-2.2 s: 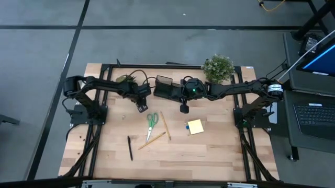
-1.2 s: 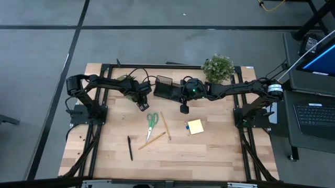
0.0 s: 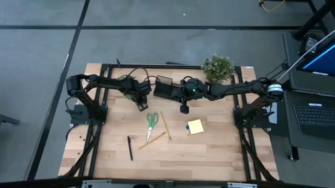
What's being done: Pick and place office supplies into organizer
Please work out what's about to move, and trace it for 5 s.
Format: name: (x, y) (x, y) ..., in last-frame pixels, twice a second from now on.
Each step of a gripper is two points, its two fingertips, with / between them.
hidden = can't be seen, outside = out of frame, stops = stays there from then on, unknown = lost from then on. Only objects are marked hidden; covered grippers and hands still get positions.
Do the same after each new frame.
robot's left gripper: (140, 102)/(141, 104) (146, 98)/(147, 100) (158, 91)/(158, 93) (161, 91)/(161, 93) (161, 91)/(161, 93) (161, 90)/(161, 93) (163, 90)/(163, 93) (160, 96)/(160, 98) (162, 110)/(162, 110) (162, 112)/(162, 112) (162, 108)/(162, 108)
robot's right gripper: (171, 99)/(171, 98) (171, 99)/(171, 98) (171, 99)/(171, 98) (171, 99)/(171, 98) (171, 99)/(171, 98) (171, 99)/(171, 98) (171, 99)/(171, 98) (172, 105)/(172, 104) (180, 112)/(180, 111) (188, 114)/(188, 114) (192, 117)/(192, 117)

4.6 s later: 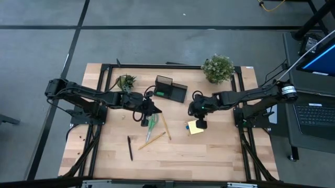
robot's right gripper: (191, 116)/(191, 115) (192, 116)/(192, 116) (192, 117)/(192, 117) (192, 121)/(192, 121) (191, 131)/(191, 131) (201, 132)/(201, 132) (203, 136)/(203, 136) (202, 134)/(202, 133) (198, 127)/(200, 124) (201, 120)/(205, 115) (200, 119)/(203, 116)

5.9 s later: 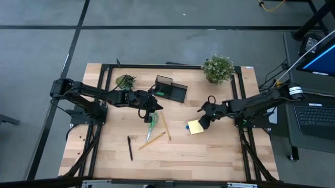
robot's right gripper: (198, 122)/(201, 119) (196, 123)/(199, 120) (196, 124)/(198, 121) (196, 126)/(198, 123) (197, 124)/(197, 124) (195, 123)/(195, 123) (194, 123)/(194, 122) (192, 119)/(193, 116) (192, 122)/(193, 119) (194, 121)/(195, 118) (192, 124)/(193, 121)

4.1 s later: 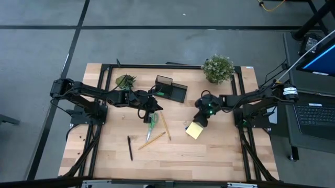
yellow sticky note pad: (194, 131) (194, 131) (195, 131) (194, 133) (194, 133) (194, 134) (194, 135) (202, 129) stops
robot's right gripper: (193, 121)/(194, 118) (194, 121)/(195, 118) (192, 125)/(192, 122) (193, 128)/(193, 125) (194, 128)/(194, 125) (194, 127)/(194, 126) (194, 126)/(194, 126) (191, 120)/(191, 120) (189, 115)/(189, 115) (194, 112)/(194, 112) (202, 123)/(202, 122)

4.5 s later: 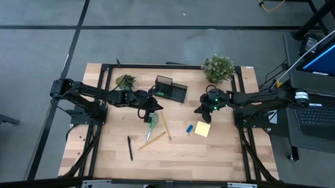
yellow sticky note pad: (203, 129) (202, 129) (202, 129) (202, 129) (202, 129) (201, 130) (199, 129) (198, 122) (192, 112) (189, 100) (185, 95)
robot's left gripper: (163, 109)/(163, 109) (163, 109)/(163, 109) (164, 109)/(164, 109) (164, 108)/(164, 109) (164, 108)/(164, 108) (164, 107)/(164, 107) (164, 107)/(164, 107) (164, 107)/(164, 107) (161, 104)/(161, 104) (160, 101)/(160, 101) (159, 98)/(159, 98)
robot's right gripper: (194, 112)/(194, 112) (202, 123)/(202, 122) (203, 124)/(205, 120) (203, 127)/(204, 122) (204, 127)/(204, 124) (204, 126)/(204, 126) (202, 124)/(202, 124) (201, 117)/(201, 117) (195, 109)/(195, 109) (192, 96)/(192, 96) (182, 83)/(182, 83)

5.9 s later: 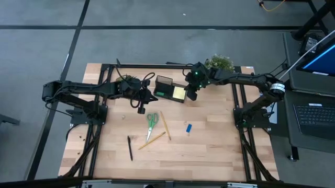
green-handled scissors: (151, 125) (151, 125) (151, 125) (151, 125) (151, 125) (151, 125) (151, 125) (152, 126) (152, 124) (152, 107) (152, 90)
robot's left gripper: (158, 100)/(158, 100) (159, 102)/(159, 102) (156, 110)/(156, 111) (151, 112)/(151, 112) (151, 109)/(151, 112) (150, 112)/(150, 116) (150, 112)/(150, 116) (149, 114)/(148, 118) (148, 116)/(148, 117) (149, 101)/(149, 102) (145, 80)/(145, 81)
robot's right gripper: (184, 90)/(184, 90) (183, 98)/(183, 98) (178, 106)/(178, 106) (176, 112)/(176, 112) (178, 114)/(178, 113) (178, 110)/(178, 109) stops

